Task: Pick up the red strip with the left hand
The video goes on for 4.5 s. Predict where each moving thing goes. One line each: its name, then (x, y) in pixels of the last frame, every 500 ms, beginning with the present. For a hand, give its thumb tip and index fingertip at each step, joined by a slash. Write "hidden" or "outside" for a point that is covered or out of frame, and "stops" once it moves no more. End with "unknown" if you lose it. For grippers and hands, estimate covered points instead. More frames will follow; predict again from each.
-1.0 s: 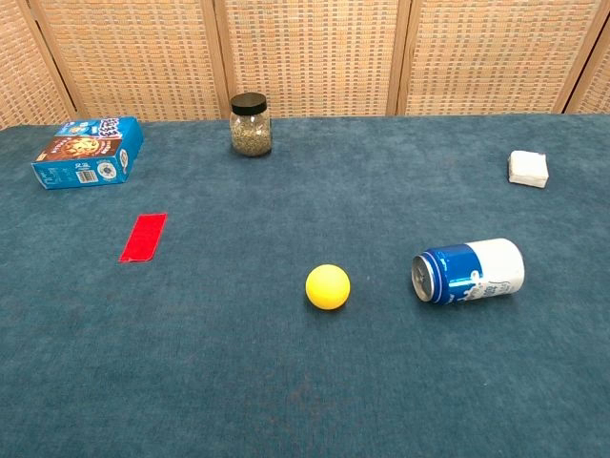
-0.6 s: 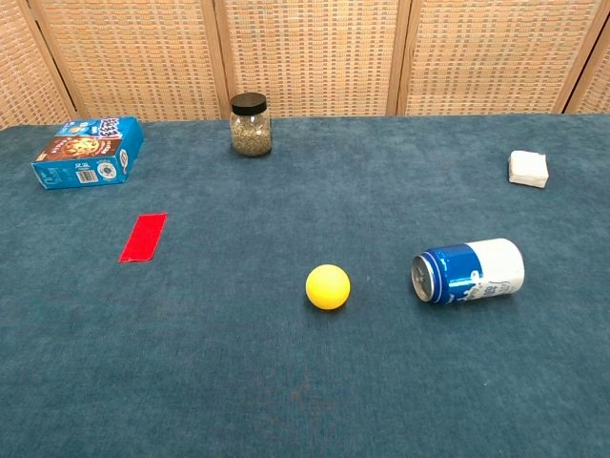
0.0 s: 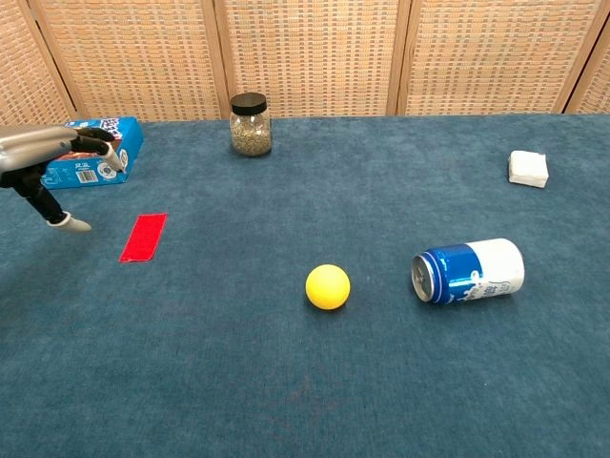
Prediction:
left robot hand: (90, 228)/(121, 170) (98, 233)/(120, 190) (116, 260)/(133, 218) (127, 262)/(143, 219) (133, 257)/(147, 217) (140, 242)/(152, 207) (138, 229)/(148, 198) (130, 253)/(133, 234) (135, 253)/(138, 239) (137, 237)/(138, 230)

